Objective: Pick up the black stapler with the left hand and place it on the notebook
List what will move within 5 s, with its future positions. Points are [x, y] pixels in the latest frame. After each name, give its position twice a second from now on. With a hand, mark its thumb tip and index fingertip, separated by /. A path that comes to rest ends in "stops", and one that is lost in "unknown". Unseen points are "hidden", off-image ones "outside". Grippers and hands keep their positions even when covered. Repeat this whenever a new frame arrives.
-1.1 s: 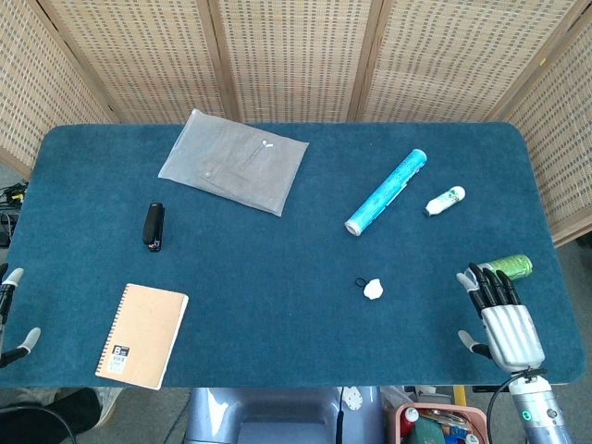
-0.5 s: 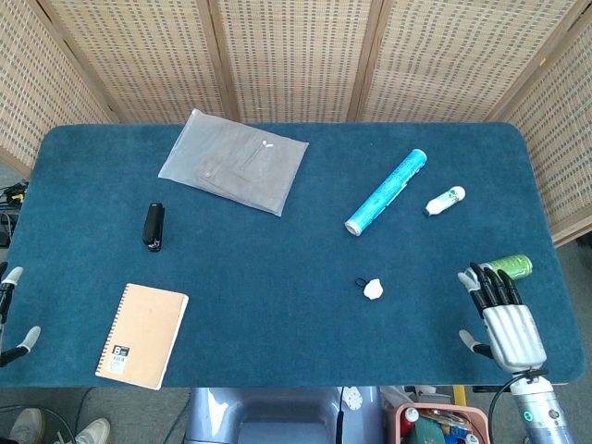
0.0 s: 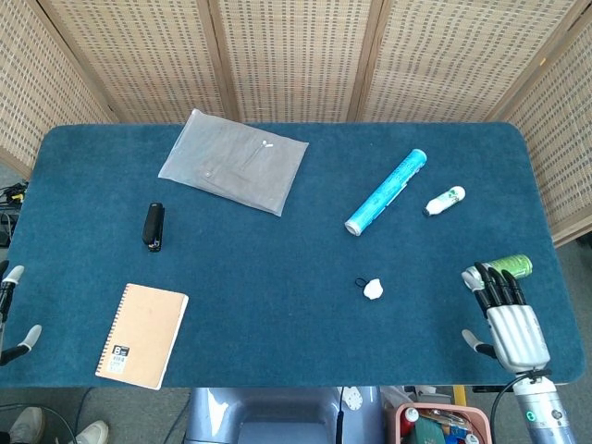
black stapler: [154, 227] [154, 227] [154, 227] [154, 227] [154, 227] [154, 227] [157, 226] [160, 223] [159, 252] [161, 302] [152, 334]
left robot hand: [39, 326]/[22, 266] [52, 290]/[50, 234] [75, 253]/[92, 201] [106, 241]/[131, 197] [139, 241]/[167, 205] [147, 240]/[171, 214] [149, 236]/[169, 221] [154, 235]/[173, 224] [154, 264]/[175, 255] [157, 314]/[179, 307] [150, 344]/[172, 339]
right robot hand: [463, 331]/[462, 273] [470, 325]/[473, 268] [480, 321]/[485, 265] [491, 318]/[499, 263] [502, 316]/[512, 261] [505, 315]/[517, 260] stops

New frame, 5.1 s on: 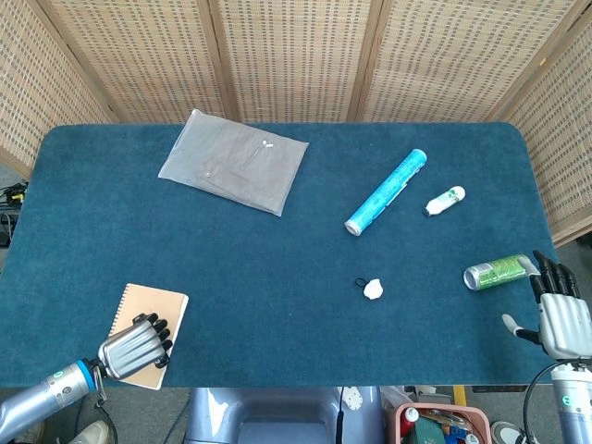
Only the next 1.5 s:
black stapler: [151, 340] [139, 337] stops
left robot hand: [149, 350]/[170, 345] [138, 346]/[160, 340] [138, 346]/[161, 331] [136, 347]/[158, 319]

